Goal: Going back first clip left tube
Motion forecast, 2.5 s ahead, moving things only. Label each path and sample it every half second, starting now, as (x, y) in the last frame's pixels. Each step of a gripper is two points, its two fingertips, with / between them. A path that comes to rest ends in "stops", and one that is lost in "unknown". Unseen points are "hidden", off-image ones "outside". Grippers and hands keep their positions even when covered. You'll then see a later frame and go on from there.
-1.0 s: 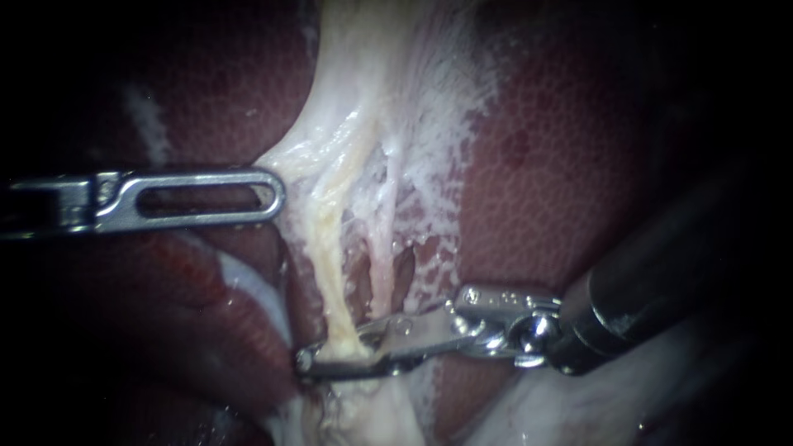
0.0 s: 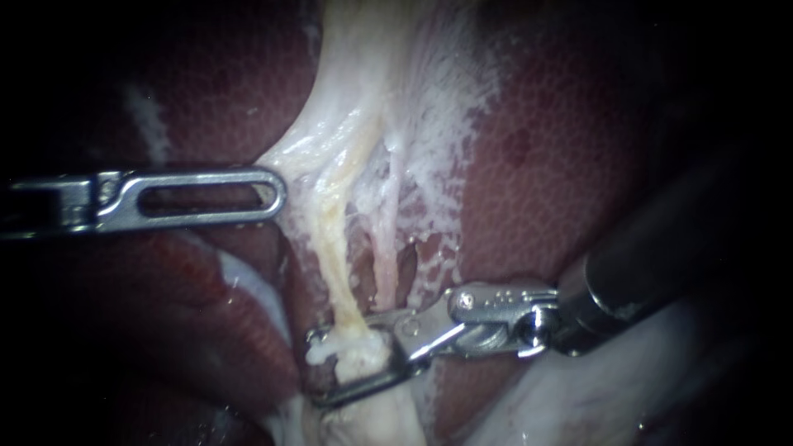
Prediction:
right gripper: (310, 337)/(313, 400) (310, 321)/(321, 395) (351, 300)/(354, 379) (426, 274)/(440, 358) (484, 221)/(497, 312) (487, 218)/(499, 310)

